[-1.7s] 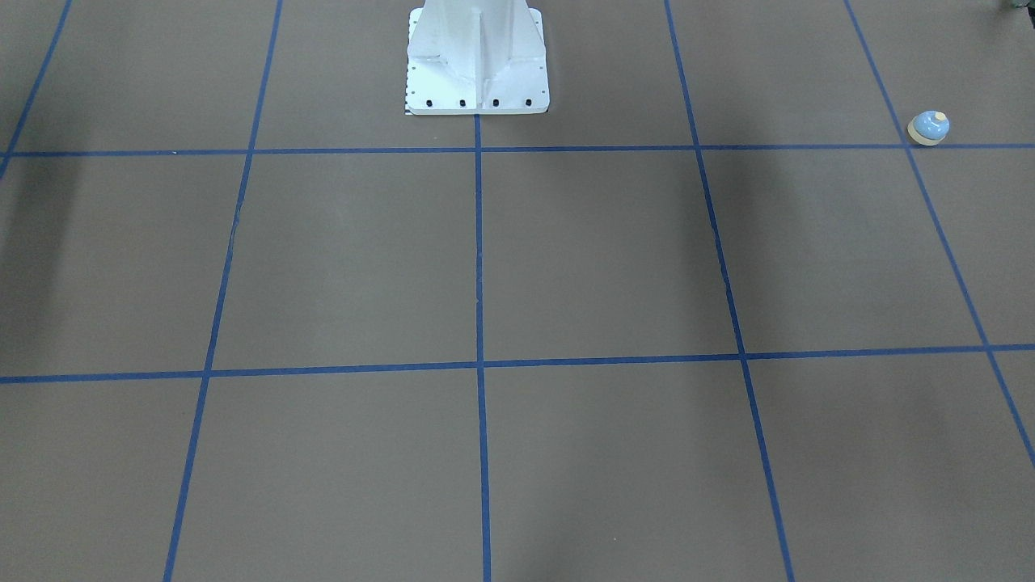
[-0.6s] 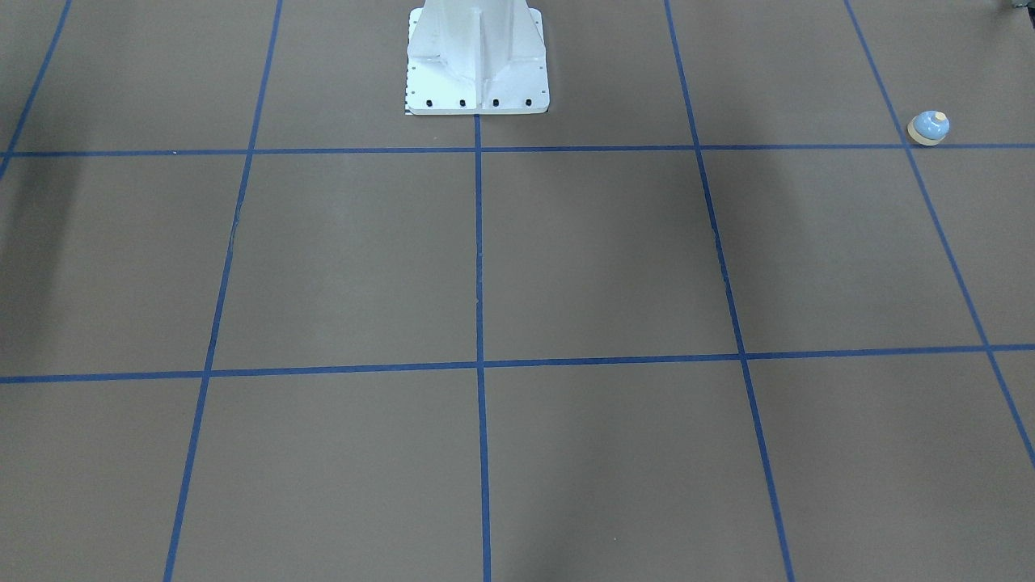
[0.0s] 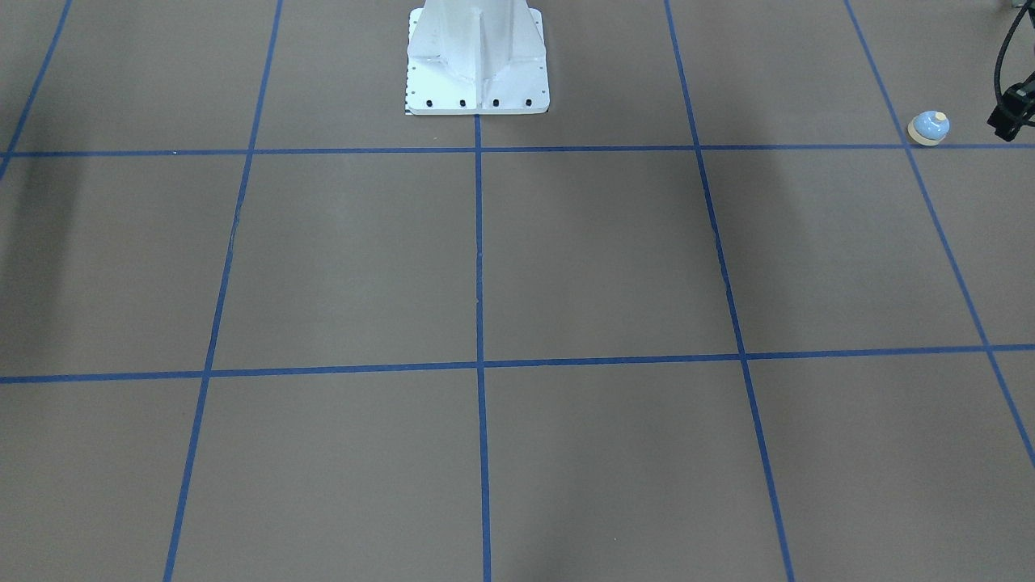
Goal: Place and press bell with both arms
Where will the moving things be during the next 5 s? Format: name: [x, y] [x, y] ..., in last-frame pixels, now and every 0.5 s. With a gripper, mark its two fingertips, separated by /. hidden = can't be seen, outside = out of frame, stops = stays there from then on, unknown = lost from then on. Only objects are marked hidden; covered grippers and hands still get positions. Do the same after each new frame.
robot's left gripper: outside/[1003, 138] [1020, 84]/[991, 139] [965, 89]/[963, 140] [936, 96]/[949, 141] [924, 105]/[941, 145] [920, 110]/[938, 149] [920, 110]/[939, 147] [910, 103]/[929, 140] [908, 99]/[927, 136] [916, 95]/[935, 132] [921, 93]/[939, 130]

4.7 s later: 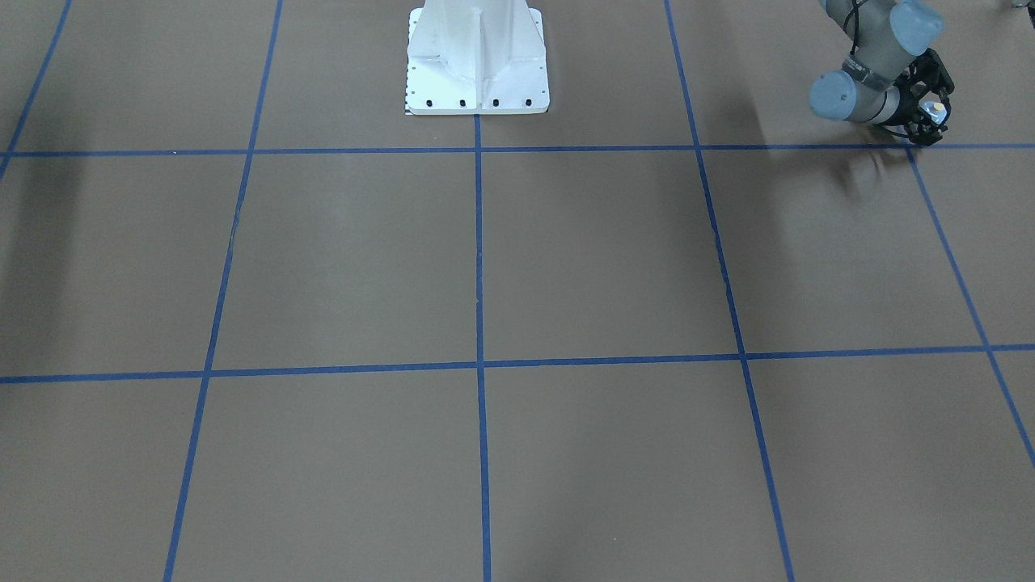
small blue bell: [931, 116] [929, 114] [927, 111] [925, 109] [926, 110] [927, 112] [903, 138] [822, 214] [741, 289] [648, 320] [555, 352]
robot's left gripper: [920, 94]/[938, 131] [921, 93]/[940, 130] [919, 94]/[938, 131] [921, 98]/[936, 124] [947, 68]/[959, 97] [946, 42]/[952, 76] [935, 136]/[932, 176] [909, 235]/[884, 277] [761, 288]/[724, 316] [641, 345]/[596, 355] [570, 373]/[523, 371]

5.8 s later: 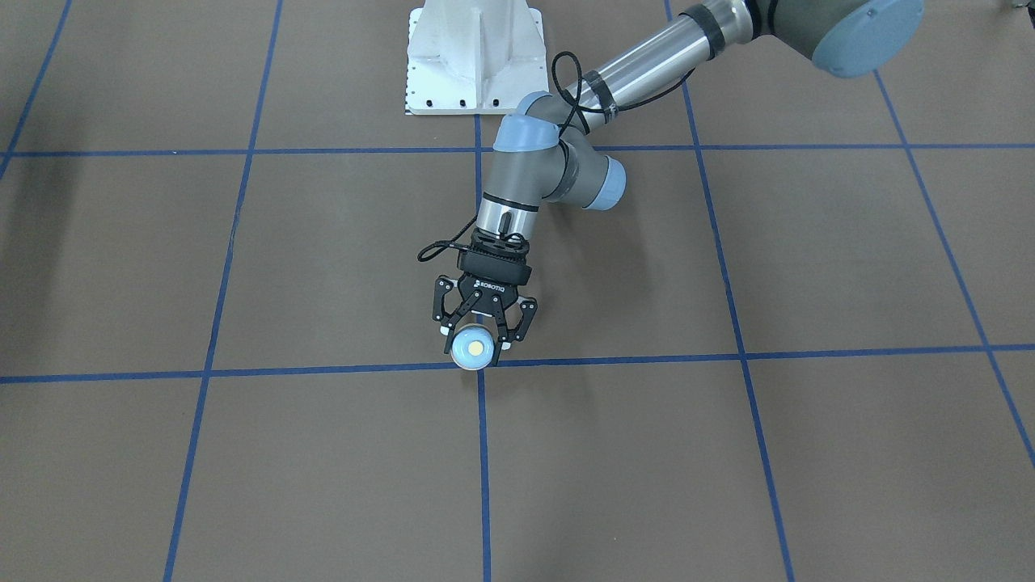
small blue bell: [472, 348] [465, 338] [458, 328] stops
robot's left gripper: [489, 364]/[447, 353] [478, 350]/[437, 338] [473, 343]/[433, 331] [466, 337]/[426, 325] [470, 336]/[425, 323] [466, 330]/[408, 311] [501, 355]/[438, 339] [594, 399]/[528, 384] [735, 420]/[666, 402] [935, 414]/[859, 391] outside/[1002, 357]
robot's right gripper: outside outside outside outside outside outside outside [3, 290]/outside [190, 288]/[116, 292] [337, 267]/[269, 267] [412, 265]/[348, 263]

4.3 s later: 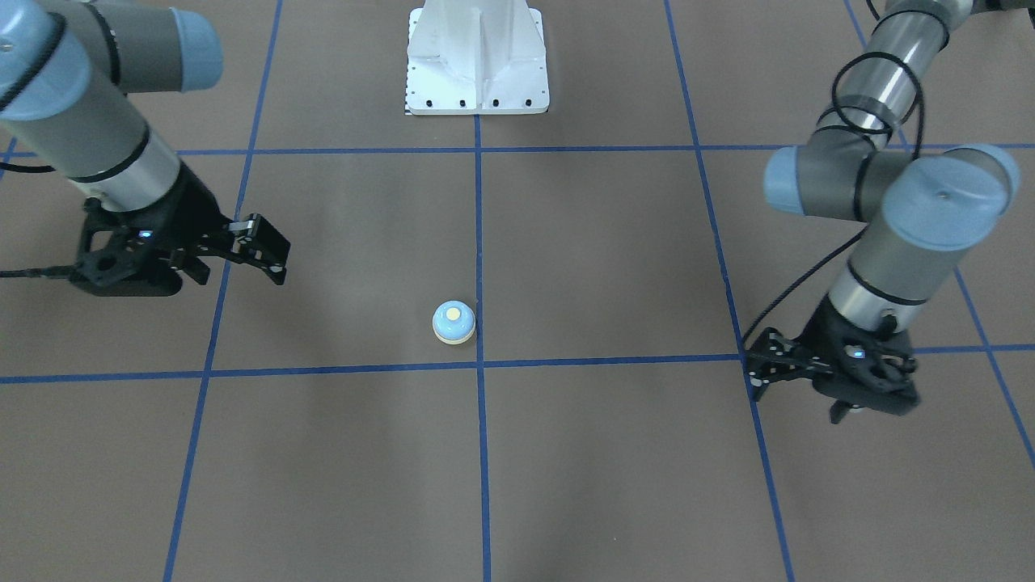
robot's left gripper: [828, 418]/[757, 397] outside/[952, 378] outside/[1022, 334] outside/[1025, 318] outside/[1025, 317] outside/[1024, 317] outside/[1024, 316] outside/[1024, 316] outside/[1025, 316] outside outside
robot's right gripper: [278, 278]/[208, 279] [376, 259]/[310, 259] [453, 282]/[393, 276] [462, 299]/[435, 296] [451, 303]/[451, 303] [458, 314]/[458, 314] [454, 319]/[454, 319] [454, 322]/[454, 322] [464, 315]/[463, 315] [412, 293]/[369, 291] [252, 276]/[180, 280]

